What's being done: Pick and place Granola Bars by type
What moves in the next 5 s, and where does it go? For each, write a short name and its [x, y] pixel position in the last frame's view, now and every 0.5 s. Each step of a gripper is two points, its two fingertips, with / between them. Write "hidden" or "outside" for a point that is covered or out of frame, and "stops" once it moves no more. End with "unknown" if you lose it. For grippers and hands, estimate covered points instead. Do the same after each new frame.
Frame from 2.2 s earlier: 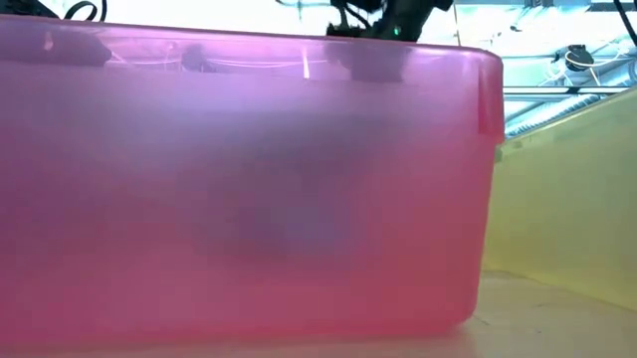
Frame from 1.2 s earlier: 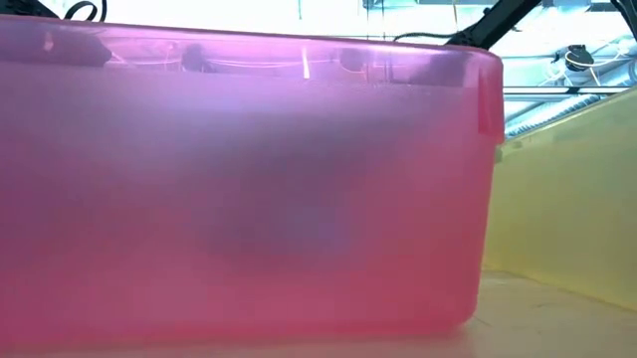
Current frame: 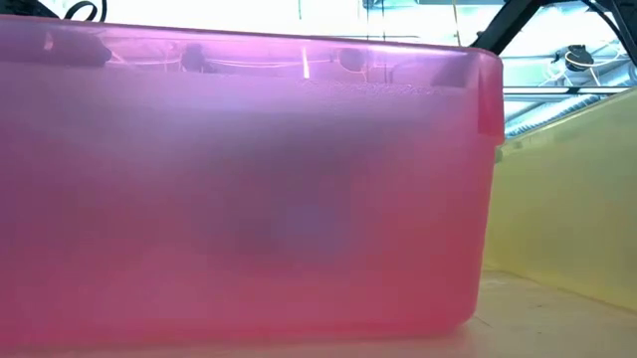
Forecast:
red and blue snack bag: hidden hidden hidden [328, 48] [268, 49] [247, 95] [251, 170] [256, 245] [257, 261] stops
left gripper: [108, 58]/[110, 52] [108, 58]/[110, 52] [108, 58]/[110, 52] [108, 58]/[110, 52] [108, 58]/[110, 52] [108, 58]/[110, 52] [108, 58]/[110, 52] [108, 58]/[110, 52] [109, 61]/[111, 55] [110, 66]/[113, 60] [111, 71]/[115, 65]
right gripper: [390, 217]/[400, 219] [388, 209]/[398, 211] [398, 111]/[410, 113] [410, 62]/[428, 64] [372, 53]/[391, 55] [367, 43]/[394, 50] [385, 33]/[423, 46] [403, 22]/[452, 42] [423, 35]/[463, 53] [444, 55]/[470, 67] [466, 74]/[476, 81]

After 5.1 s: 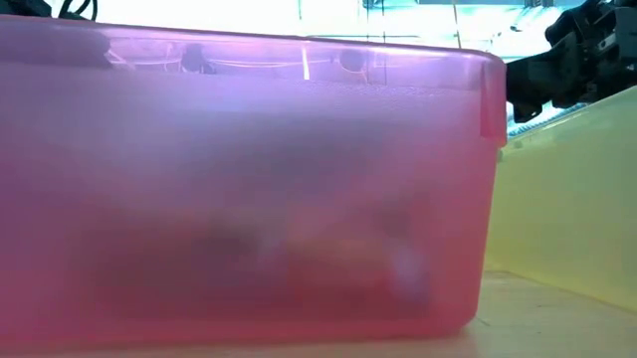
left gripper: [111, 72]/[115, 66] [157, 105]/[171, 100] [202, 139]/[226, 134] [231, 168]/[259, 164] [235, 190]/[259, 187] [240, 204]/[256, 201] [240, 184]/[250, 182] [184, 113]/[195, 112] [90, 37]/[103, 37] [65, 27]/[80, 26] [87, 51]/[105, 48]

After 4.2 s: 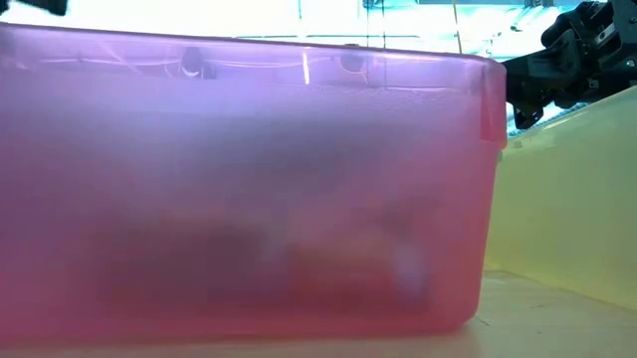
left gripper: [52, 12]/[65, 13] [74, 36]/[90, 35] [96, 61]/[114, 57] [117, 86]/[139, 80] [161, 97]/[187, 91] [198, 126]/[226, 120] [226, 152]/[252, 147] [238, 179]/[261, 175] [244, 192]/[259, 189] [246, 159]/[256, 157] [182, 101]/[194, 99]

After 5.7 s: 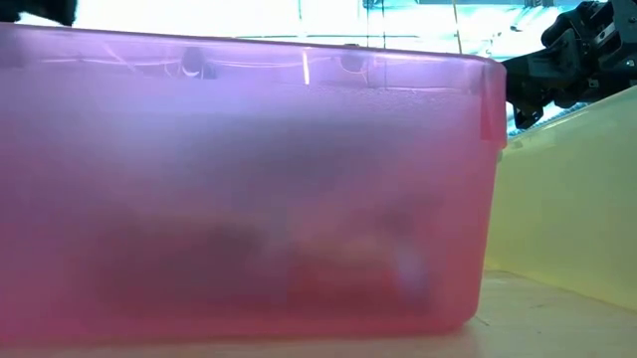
left gripper: [58, 22]/[72, 24] [22, 27]/[39, 21] [98, 63]/[121, 58] [174, 99]/[204, 94] [186, 129]/[215, 125] [197, 159]/[225, 155] [207, 180]/[235, 176] [216, 189]/[243, 185] [228, 201]/[251, 197] [232, 203]/[249, 200] [236, 203]/[249, 200]

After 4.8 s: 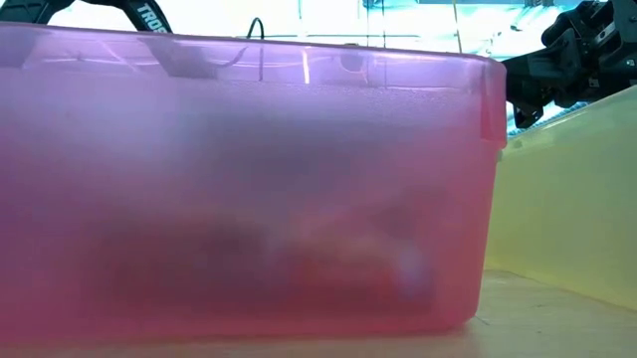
left gripper: [235, 204]/[249, 201] [238, 201]/[250, 199] [241, 199]/[251, 197] [152, 115]/[165, 108] [63, 32]/[79, 20] [2, 19]/[15, 13] outside outside outside [53, 80]/[69, 74] [80, 81]/[94, 74]

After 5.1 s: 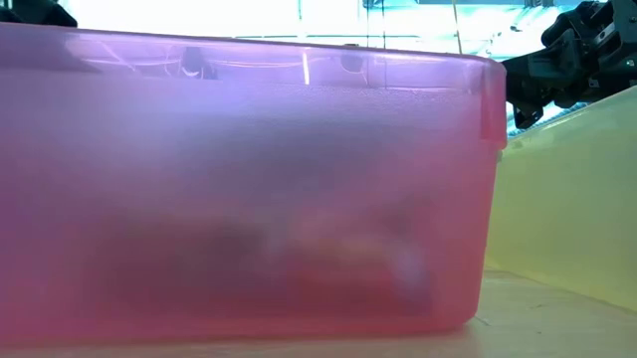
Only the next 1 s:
left gripper: [90, 82]/[104, 75] [99, 80]/[111, 73] [108, 72]/[116, 65]

